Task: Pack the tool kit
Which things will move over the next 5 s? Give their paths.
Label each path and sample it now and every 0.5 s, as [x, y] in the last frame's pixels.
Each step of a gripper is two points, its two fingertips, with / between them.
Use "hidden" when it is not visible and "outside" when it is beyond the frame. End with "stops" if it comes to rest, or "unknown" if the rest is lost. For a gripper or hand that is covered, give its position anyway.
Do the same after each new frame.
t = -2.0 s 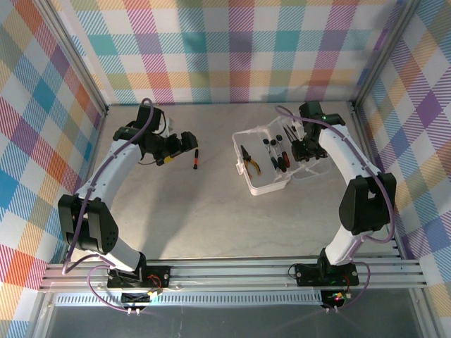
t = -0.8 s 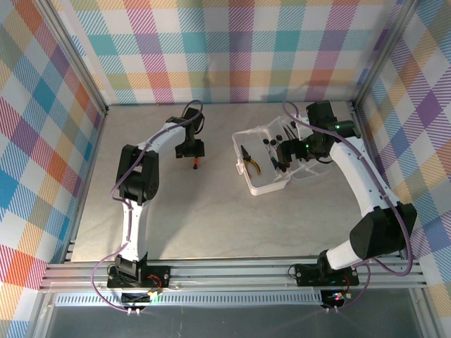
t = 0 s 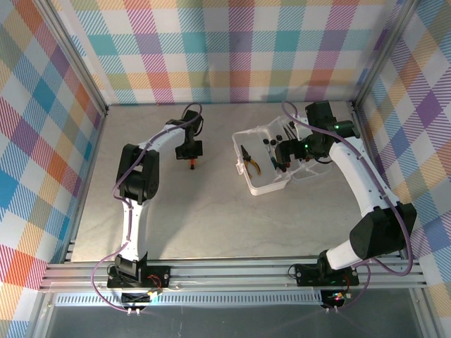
small red and black screwdriver: [192, 157] [204, 143] [223, 137] [228, 137] [231, 136] [231, 134] [296, 130] [314, 138] [314, 142] stops
robot's left gripper: [193, 158]/[193, 158] [205, 145]/[205, 145] [224, 137]/[224, 137] [230, 136]/[230, 136] [232, 137]/[232, 137] [229, 137]/[233, 135] [196, 140]/[216, 132] [184, 155]/[206, 147] stops
robot's right gripper: [280, 157]/[304, 152] [270, 156]/[292, 153] [236, 155]/[251, 152] [227, 151]/[238, 150] [225, 149]/[231, 149] [230, 148]/[231, 148] [291, 141]/[292, 141] [319, 152]/[320, 152] [319, 153]/[320, 152] [316, 152]/[320, 151] [314, 152]/[320, 151]

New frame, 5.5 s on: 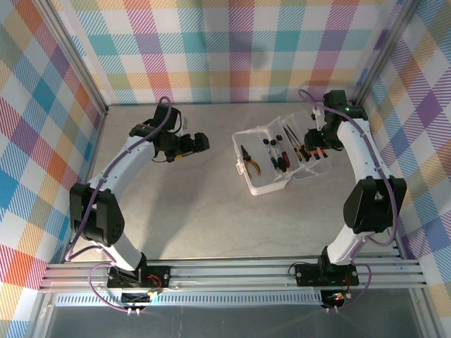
small red and black screwdriver: [314, 145] [314, 145] [314, 145] [314, 145] [314, 145] [313, 145] [312, 144] [302, 142] [290, 146] [280, 152] [271, 157]
clear plastic toolbox: [281, 152] [281, 152] [281, 152] [281, 152] [281, 152] [281, 152] [280, 152] [278, 150] [271, 150] [267, 151] [263, 152]
robot's left gripper: [184, 155]/[206, 148] [195, 164]/[217, 159] [208, 167]/[229, 163] [216, 161]/[237, 156] [220, 161]/[240, 156] [220, 161]/[240, 157] [221, 162]/[241, 157] [221, 162]/[241, 158] [216, 163]/[236, 158] [200, 170]/[221, 164] [204, 173]/[224, 167]
robot's right gripper: [311, 147]/[326, 145] [333, 155]/[356, 168] [328, 173]/[343, 187] [329, 174]/[338, 185] [328, 166]/[336, 176] [325, 170]/[328, 174] [328, 168]/[328, 168] [328, 157]/[328, 157] [317, 156]/[317, 156] [314, 158]/[315, 158] [311, 157]/[312, 157]

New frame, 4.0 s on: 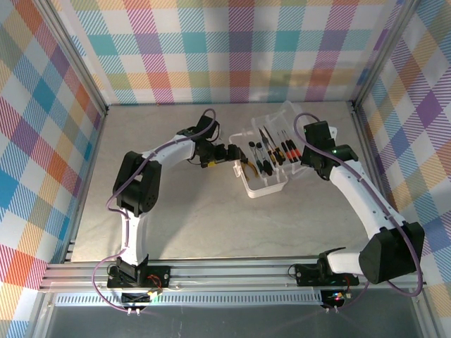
small red and black screwdriver: [290, 146] [280, 152] [271, 157] [261, 162] hidden hidden [263, 165] stops
clear plastic toolbox: [271, 150] [267, 151] [263, 152] [259, 154] [254, 159] [253, 162] stops
robot's left gripper: [216, 163]/[236, 159] [200, 170]/[221, 165] [204, 173]/[224, 167] [204, 173]/[225, 166] [203, 173]/[224, 165] [201, 173]/[220, 165] [204, 178]/[223, 187] [212, 179]/[231, 191] [215, 171]/[234, 182] [211, 170]/[231, 179] [206, 171]/[226, 180]
robot's right gripper: [317, 156]/[317, 156] [314, 158]/[315, 158] [311, 157]/[311, 157] [290, 161]/[290, 161] [262, 174]/[264, 174] [251, 164]/[277, 162] [247, 147]/[267, 143] [247, 152]/[266, 147] stops

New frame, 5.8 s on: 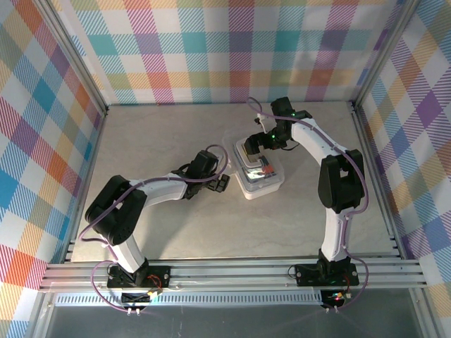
robot's left gripper: [201, 168]/[223, 178] [203, 165]/[224, 175] [206, 161]/[227, 171] [211, 160]/[231, 169] [214, 161]/[226, 164] [217, 162]/[228, 164] [223, 164]/[228, 164] [223, 163]/[226, 163] [223, 164]/[224, 164] [222, 164]/[223, 164] [217, 153]/[218, 153]

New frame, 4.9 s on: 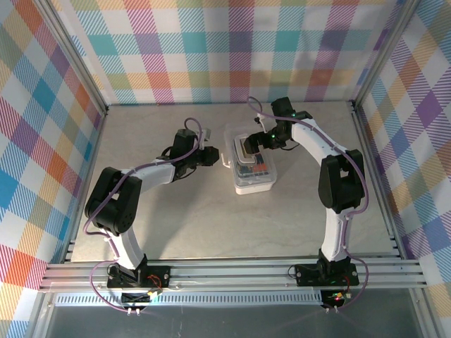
robot's left gripper: [218, 153]/[219, 153] [217, 159]/[217, 159] [219, 164]/[220, 164] [222, 160]/[224, 159] [223, 159]/[224, 159] [223, 158]/[225, 158] [224, 157]/[225, 157] stops

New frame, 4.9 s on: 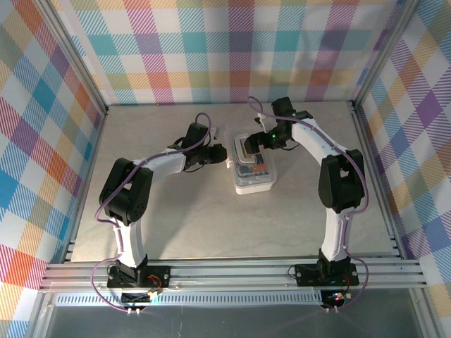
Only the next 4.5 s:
robot's left gripper: [226, 155]/[227, 155] [226, 156]/[227, 156] [227, 156]/[228, 156] [230, 156]/[231, 156] [227, 159]/[230, 158] [166, 127]/[190, 125] [139, 163]/[163, 158] [137, 169]/[162, 164] stops
robot's right gripper: [247, 151]/[265, 146] [247, 151]/[265, 147] [247, 150]/[265, 147] [249, 148]/[267, 147] [250, 143]/[269, 143] [296, 119]/[318, 118] [299, 159]/[322, 159] [296, 166]/[318, 166] stops

